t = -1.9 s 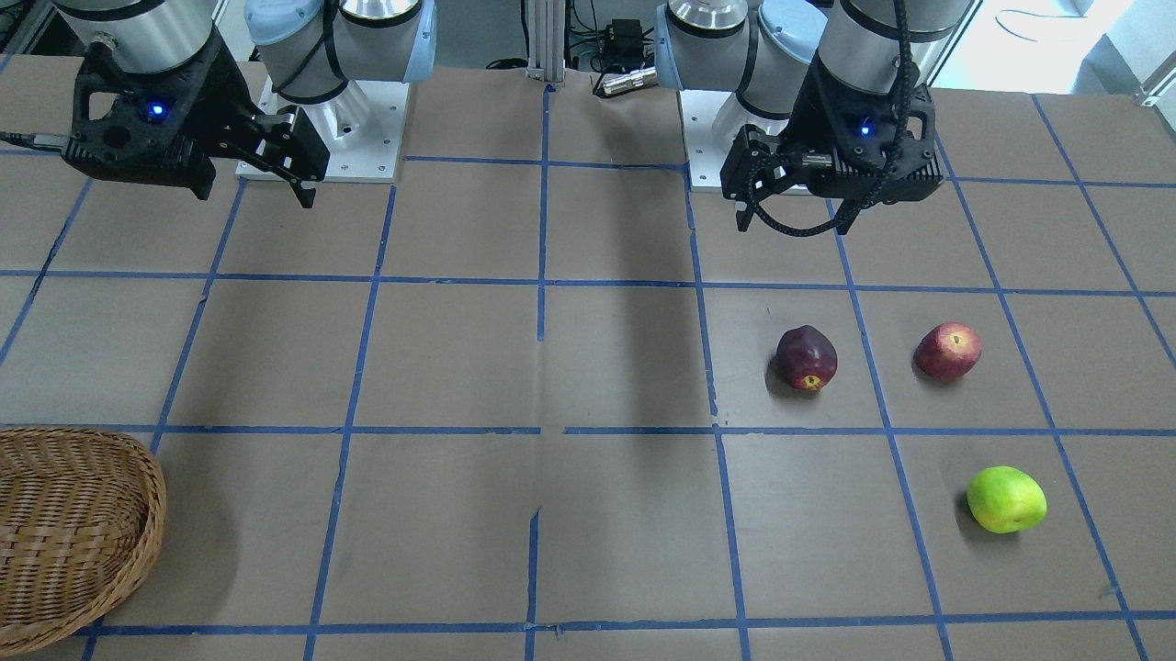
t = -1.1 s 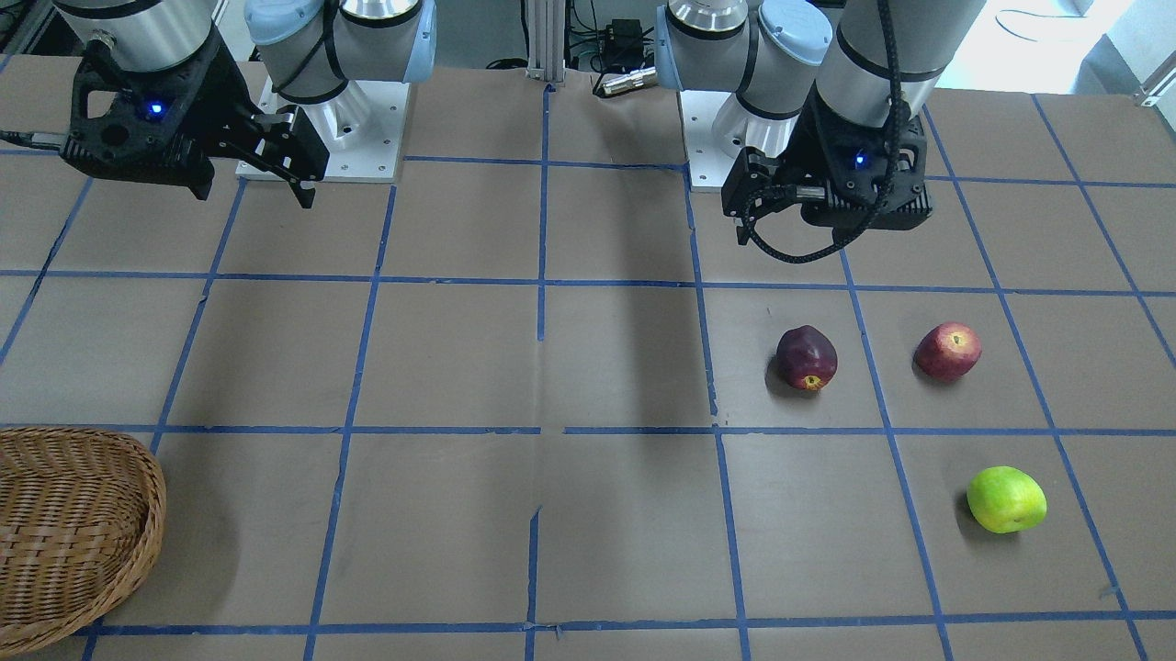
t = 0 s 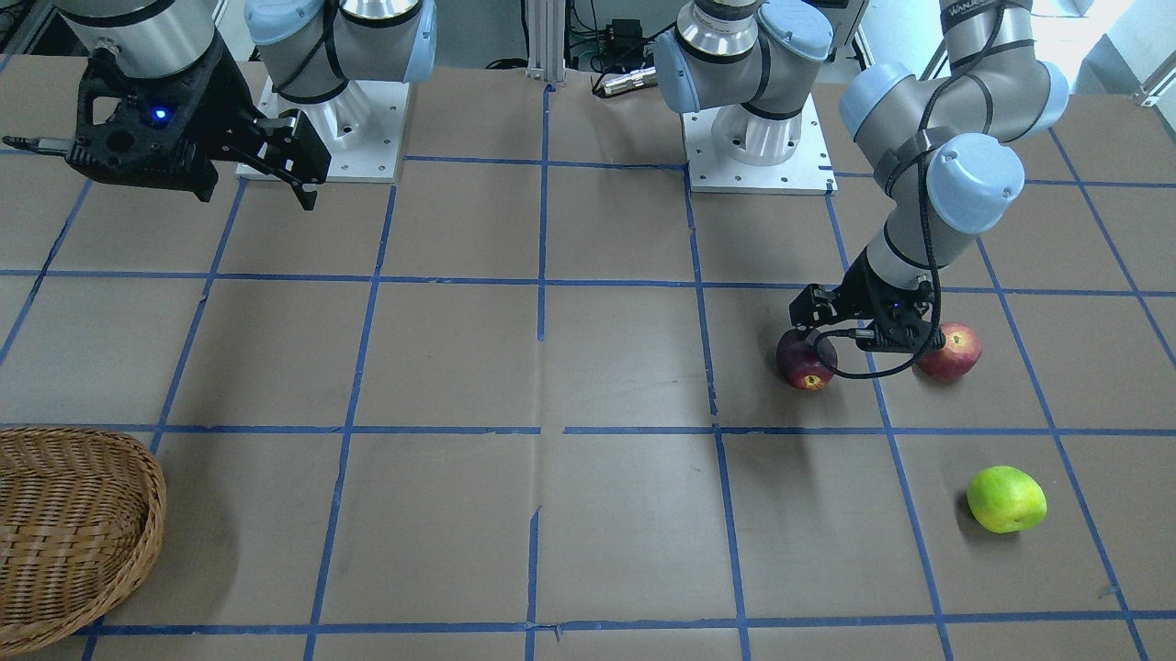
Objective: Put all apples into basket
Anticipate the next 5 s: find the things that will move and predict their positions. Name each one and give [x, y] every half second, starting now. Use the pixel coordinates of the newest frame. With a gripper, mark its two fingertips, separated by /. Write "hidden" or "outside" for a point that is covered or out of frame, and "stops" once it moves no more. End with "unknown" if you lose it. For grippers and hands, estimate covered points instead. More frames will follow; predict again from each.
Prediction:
dark purple-red apple: [805, 360] [805, 360] [800, 362] [740, 386] [680, 407] [624, 412] [568, 417] [535, 420] stops
robot's left gripper: [862, 338]/[800, 336] [836, 356]/[779, 357] [830, 368]/[780, 369] [810, 381]/[761, 389] [680, 401]/[634, 424] [569, 418]/[527, 451] [565, 403]/[518, 443] [584, 417]/[535, 460] [696, 399]/[633, 427] [836, 376]/[766, 383] [964, 351]/[896, 347]
robot's right gripper: [309, 206]/[215, 197] [308, 206]/[214, 197] [308, 206]/[214, 198] [308, 206]/[214, 198] [310, 207]/[215, 199] [314, 225]/[221, 217] [316, 233]/[224, 226] [319, 259]/[228, 252] [410, 333]/[324, 343] [507, 381]/[431, 401] [554, 382]/[487, 407]

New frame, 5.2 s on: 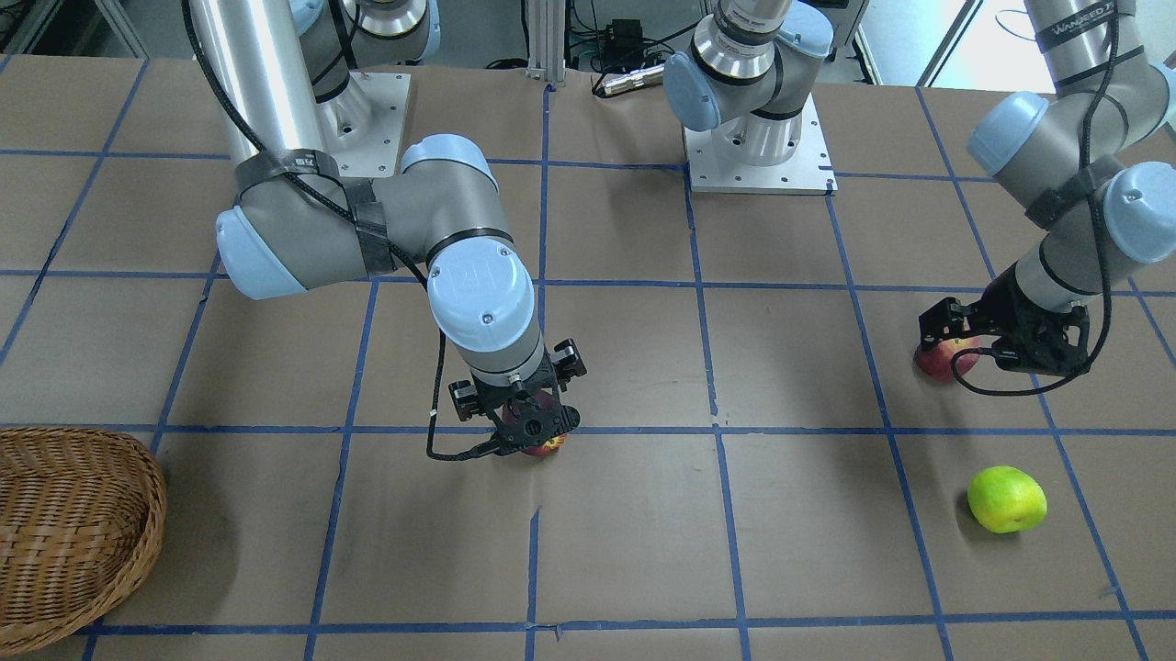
dark purple-red apple: [535, 420] [535, 420] [535, 420] [445, 432] [276, 455] [107, 477] hidden hidden hidden hidden hidden
red apple: [948, 351] [948, 351] [948, 351] [900, 363] [808, 385] [716, 408] [642, 420] [585, 424] [546, 426] stops
robot's left gripper: [988, 353]/[922, 347] [972, 363]/[910, 357] [968, 355]/[909, 350] [966, 357]/[914, 353] [913, 382]/[858, 378] [774, 400]/[722, 413] [617, 411]/[571, 439] [571, 406]/[527, 437] [579, 409]/[525, 446] [679, 389]/[618, 417] [846, 366]/[777, 379]
robot's right gripper: [558, 385]/[492, 410] [561, 402]/[497, 426] [561, 407]/[499, 431] [567, 416]/[511, 437] [424, 449]/[353, 459] [161, 484]/[80, 476] outside outside outside outside outside

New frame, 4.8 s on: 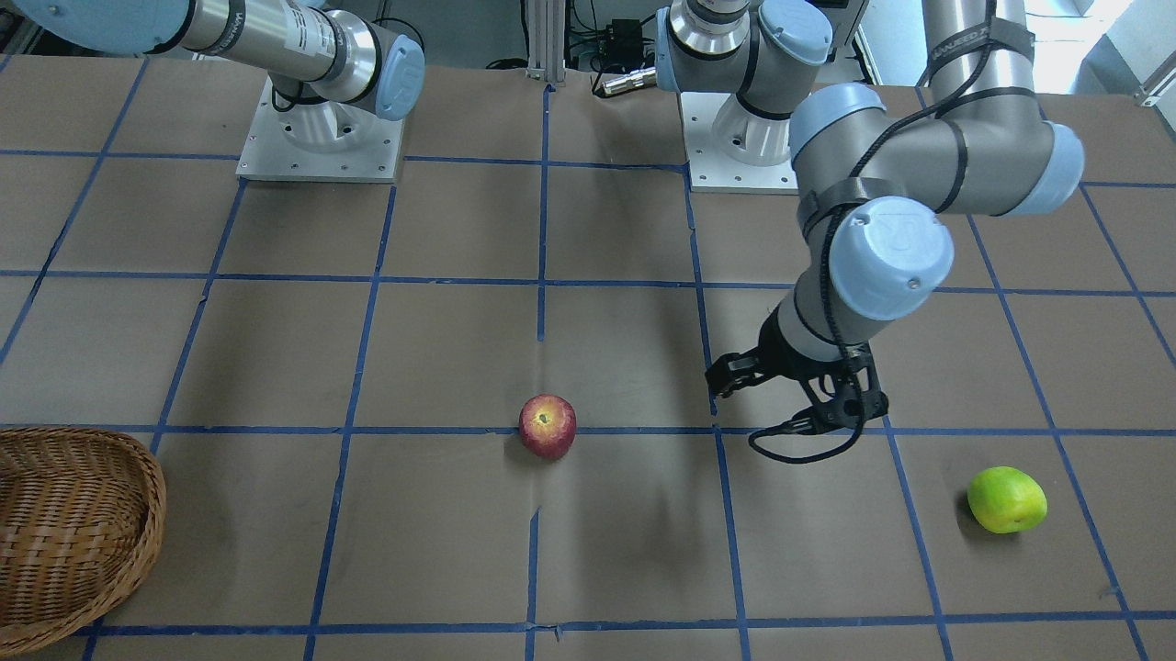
red apple: [546, 426] [546, 426] [546, 426] [546, 426] [546, 426] hidden hidden hidden [539, 427] [350, 447] [161, 467]
green apple: [1005, 499] [1005, 499] [1005, 499] [1005, 499] [1005, 499] [1005, 499] [990, 496] [960, 489] [926, 482] [781, 461] [636, 440]
robot's left gripper: [786, 371]/[720, 391] [926, 359]/[854, 362] [1023, 382]/[952, 378] [1047, 458]/[977, 452] [1052, 486]/[978, 476] [1043, 499]/[970, 488] [1031, 507]/[964, 497] [1031, 503]/[965, 495] [950, 482]/[886, 476] [825, 459]/[765, 465] [652, 439]/[594, 457]
robot's right gripper: outside [61, 478]/outside [297, 452]/[207, 443] [497, 447]/[415, 437] [567, 437]/[494, 426] [578, 426]/[509, 415] [579, 425]/[513, 415] [577, 427]/[514, 417] [573, 437]/[520, 429] [452, 472]/[394, 454] [211, 493]/[146, 472]

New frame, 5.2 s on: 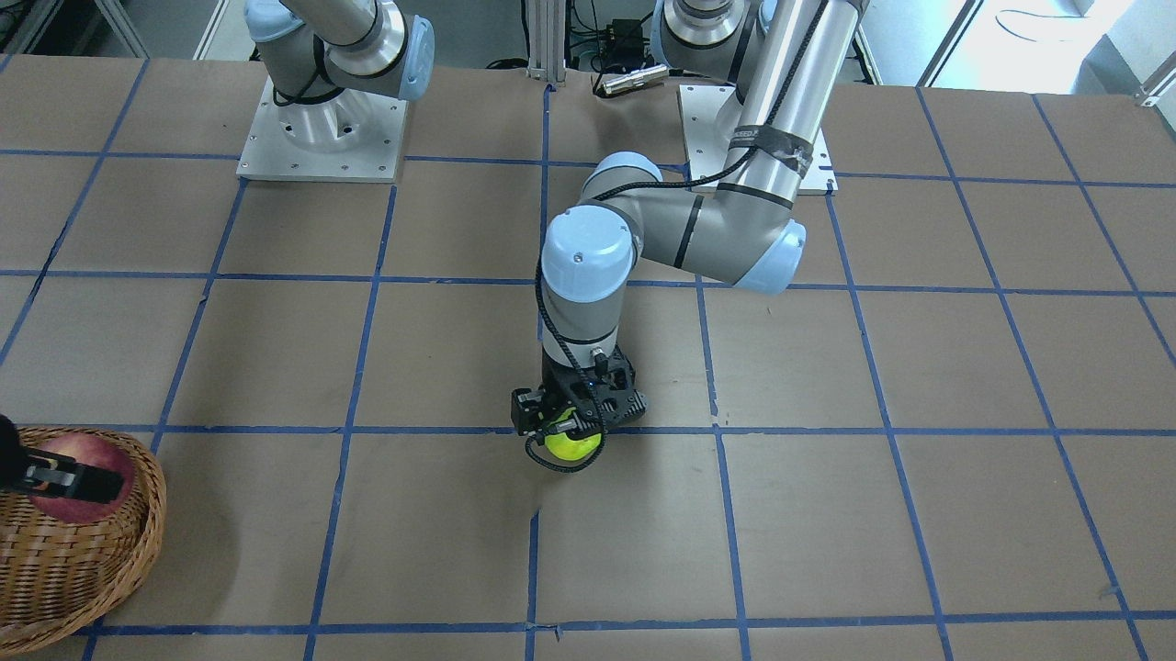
red apple: [79, 476] [43, 496] [7, 516] [2, 522] [6, 528] stops
green apple: [573, 432] [557, 423] [540, 415] stops
robot's left gripper: [599, 419]/[543, 439] [570, 400]/[515, 421] [586, 394]/[523, 418] [642, 333]/[567, 345] [715, 240]/[631, 232] [767, 241]/[679, 226] [805, 250]/[716, 236] [810, 236]/[722, 225] stops
robot's right gripper: [109, 488]/[39, 474] outside outside [5, 526]/outside [10, 517]/outside [133, 477]/[40, 480] [384, 425]/[296, 429] [518, 392]/[439, 397] [563, 391]/[492, 404] [571, 396]/[503, 409] [571, 400]/[505, 413]

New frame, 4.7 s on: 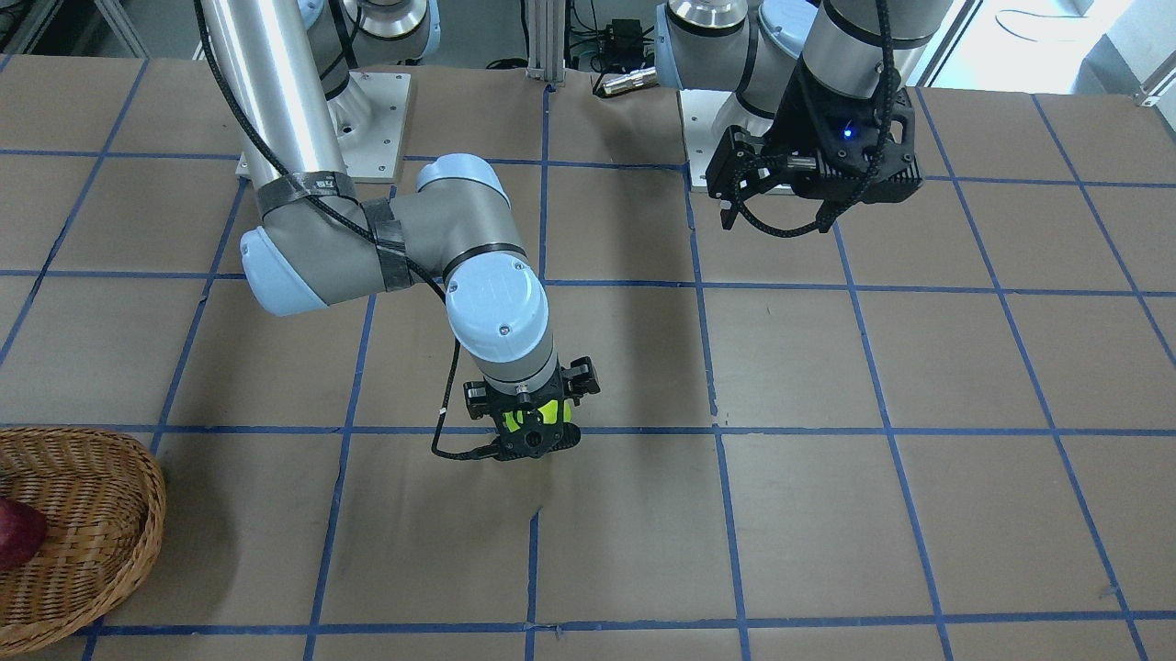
green apple: [536, 413] [539, 415] [541, 416] [454, 435] [288, 470] [122, 504] [50, 520] [69, 516] stops
robot's left gripper: [814, 228]/[728, 225] [811, 229]/[725, 225] [809, 231]/[723, 223] [801, 234]/[716, 224] [796, 233]/[712, 223] [798, 233]/[714, 223] [797, 234]/[713, 223] [794, 241]/[710, 228] stops
robot's right gripper: [572, 398]/[505, 412] [573, 400]/[508, 413] [577, 406]/[517, 419] [521, 427]/[449, 434] [293, 470]/[207, 464] [101, 514]/[16, 509] [82, 524]/[3, 520] [91, 515]/[10, 511] [61, 450]/outside [93, 269]/outside [227, 252]/[122, 247]

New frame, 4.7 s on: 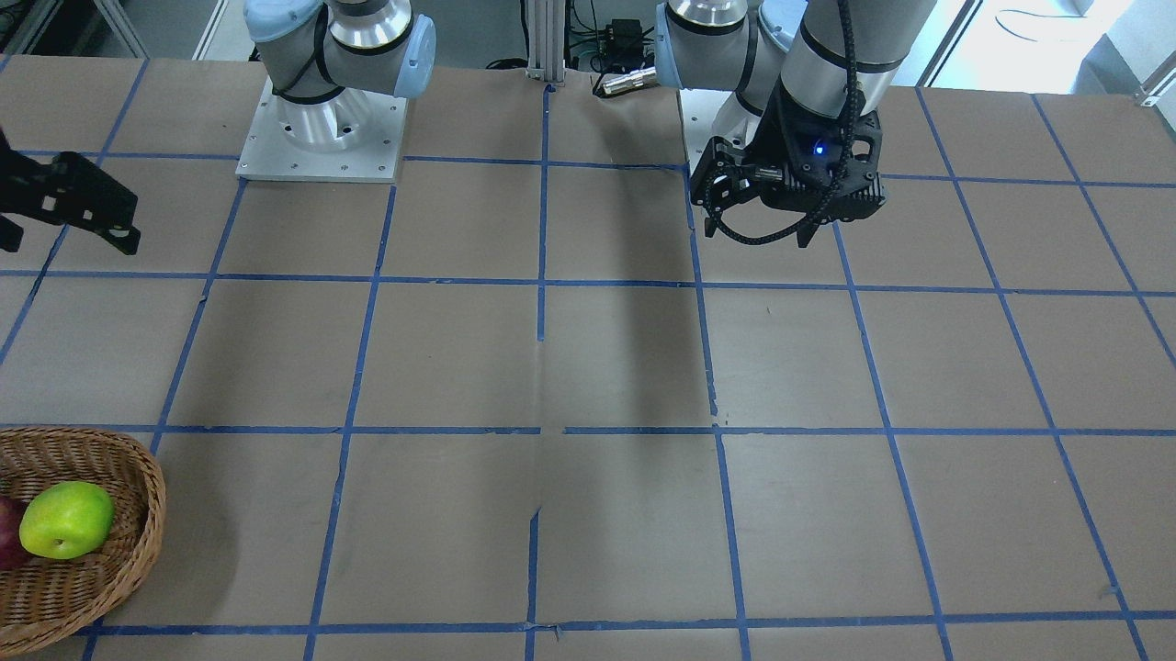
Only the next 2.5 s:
robot's left gripper: [795, 243]/[711, 233] [791, 249]/[708, 239] [789, 261]/[705, 250] [779, 261]/[698, 249] [770, 261]/[696, 248] [758, 258]/[690, 244]
robot's right gripper: [136, 247]/[27, 244] [259, 254]/[156, 250] [305, 244]/[210, 236] [331, 237]/[237, 230] [329, 234]/[235, 229] [326, 226]/[232, 221]

